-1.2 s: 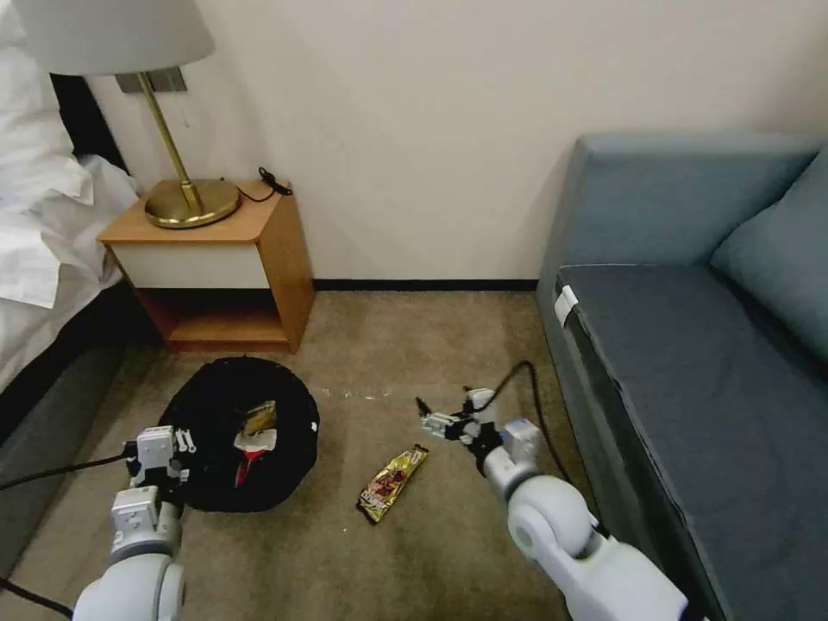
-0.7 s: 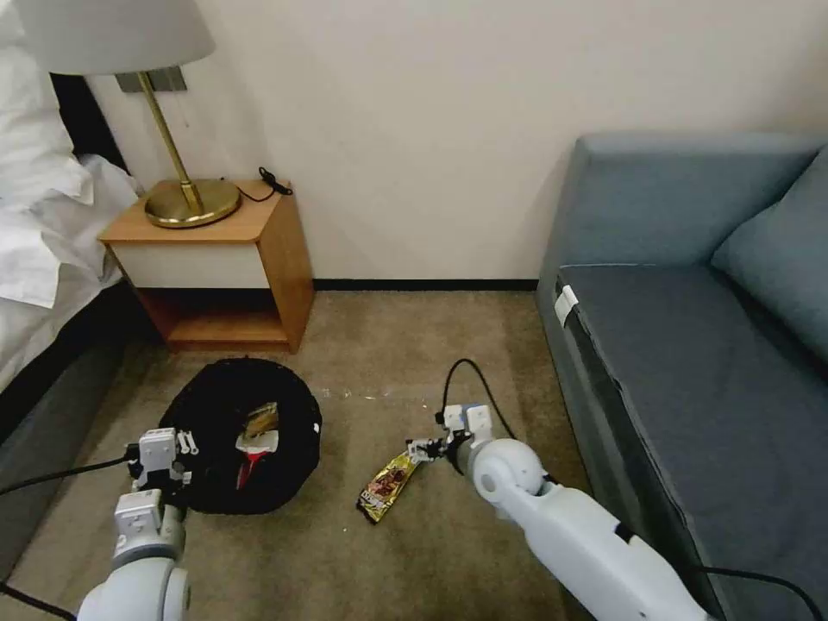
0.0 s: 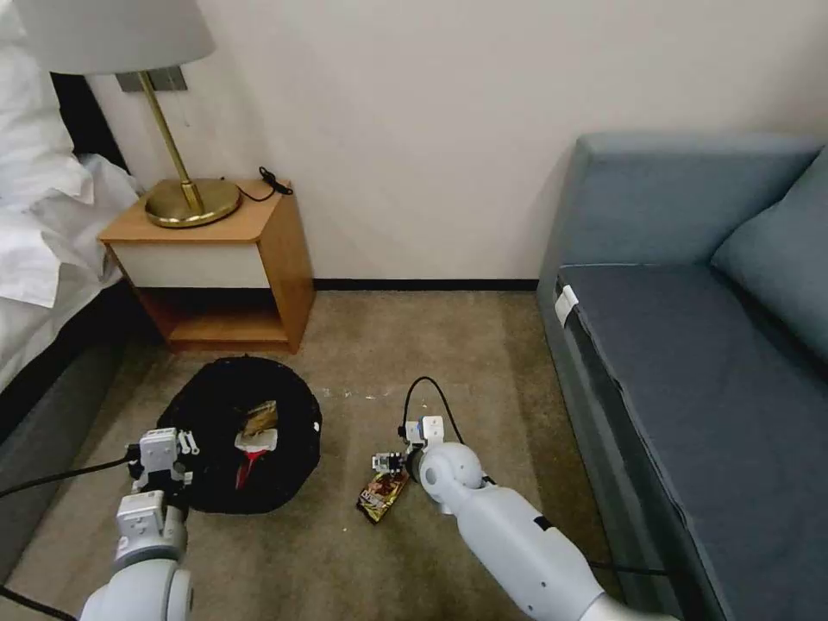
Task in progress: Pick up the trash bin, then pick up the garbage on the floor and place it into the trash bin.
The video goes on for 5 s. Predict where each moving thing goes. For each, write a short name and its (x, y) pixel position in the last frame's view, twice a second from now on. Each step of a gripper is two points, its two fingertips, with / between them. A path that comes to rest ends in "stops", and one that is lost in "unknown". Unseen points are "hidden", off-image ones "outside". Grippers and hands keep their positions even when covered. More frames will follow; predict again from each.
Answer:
gold and red snack wrapper: (392, 483) (390, 481) (388, 480) (387, 479) (382, 425) (334, 398) (282, 388) (264, 414) (262, 420) (265, 420) (267, 413)
robot's left gripper: (176, 409)/(181, 409) (176, 409)/(181, 409) (174, 409)/(179, 408) (175, 408)/(180, 407) (176, 411)/(181, 410) (179, 412)/(184, 412) (183, 409)/(188, 408) (182, 408)/(187, 408) (181, 410)/(186, 409) (179, 406)/(185, 405) (178, 428)/(181, 426)
robot's right gripper: (415, 453)/(374, 455) (426, 464)/(385, 467) (415, 465)/(388, 468) (408, 460)/(403, 461) (396, 425)/(396, 425) (337, 355)/(337, 355) (292, 384)/(292, 384) (278, 405)/(273, 407) (322, 364)/(288, 379) (460, 322)/(405, 341) (550, 351)/(487, 355)

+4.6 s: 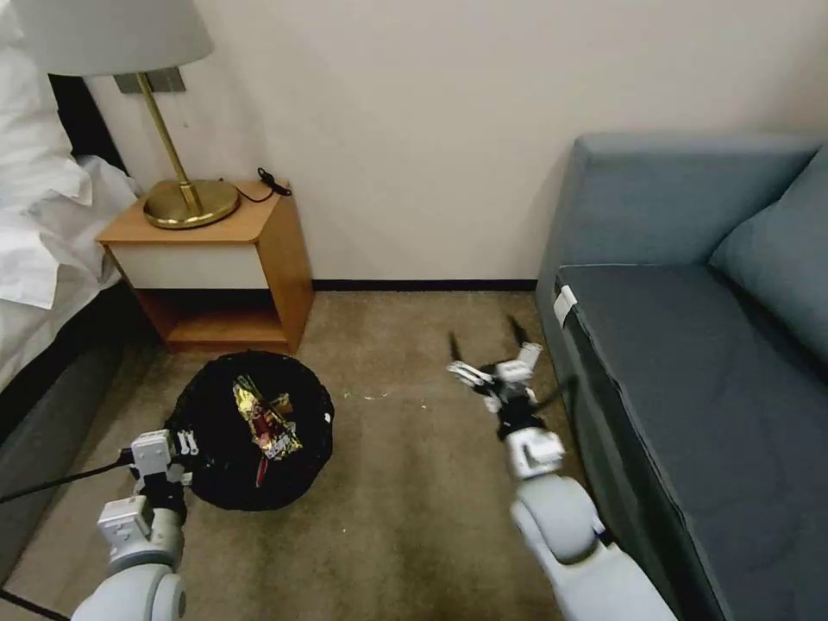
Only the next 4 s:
trash bin with black liner: (250, 431) (255, 428) (251, 454) stops
gold and red snack wrapper: (267, 419) (267, 411) (257, 440) (260, 443) stops
robot's left gripper: (181, 410)/(186, 409) (182, 438)/(185, 435) (183, 470)/(186, 467) (167, 480)/(186, 460) (145, 408)/(201, 383) (175, 369)/(248, 366) (191, 373)/(262, 373) (197, 380)/(267, 383) unknown
robot's right gripper: (510, 319)/(451, 334) (565, 352)/(501, 354) (568, 359)/(504, 359) (562, 365)/(498, 365) (567, 363)/(501, 366) (663, 367)/(585, 364) (700, 380)/(618, 374) (640, 378)/(565, 379) unknown

